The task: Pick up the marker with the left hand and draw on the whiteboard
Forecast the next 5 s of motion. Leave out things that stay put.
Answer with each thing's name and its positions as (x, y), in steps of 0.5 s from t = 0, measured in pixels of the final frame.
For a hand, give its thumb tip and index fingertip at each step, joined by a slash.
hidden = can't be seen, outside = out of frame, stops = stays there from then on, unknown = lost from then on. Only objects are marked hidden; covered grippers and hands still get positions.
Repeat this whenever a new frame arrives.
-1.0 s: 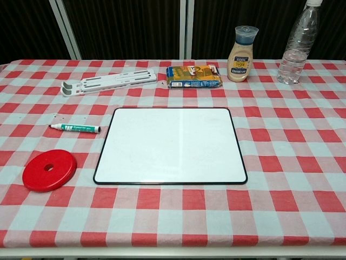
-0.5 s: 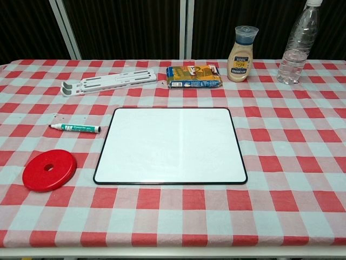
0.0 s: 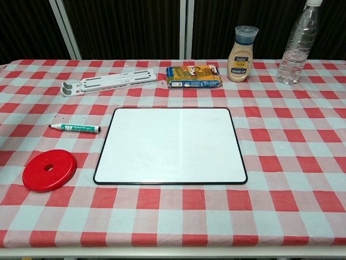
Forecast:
green and white marker: (76, 128) (76, 128) (76, 128) (76, 128) (75, 128) (96, 110) (144, 102) (154, 114) (156, 120) (175, 122) (158, 125)
left five-fingered robot hand: outside (72, 121)/(86, 102) (78, 133)/(88, 118) (78, 134)/(85, 122) (80, 133)/(84, 124) (101, 114)/(103, 104) (147, 105)/(147, 96) (156, 117)/(157, 108) (159, 123)/(160, 113) (178, 125)/(180, 115) (161, 127)/(162, 118)

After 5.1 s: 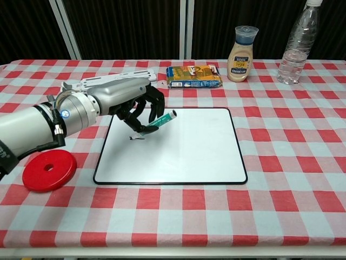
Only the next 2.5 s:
green and white marker: (154, 125) (159, 128) (158, 123) (156, 133) (186, 137) (150, 110)
left five-fingered robot hand: (158, 128)/(159, 118) (164, 131)/(165, 121) (163, 127)/(164, 116) (160, 136)/(162, 126) (191, 140)/(193, 129) (154, 114)/(157, 104)

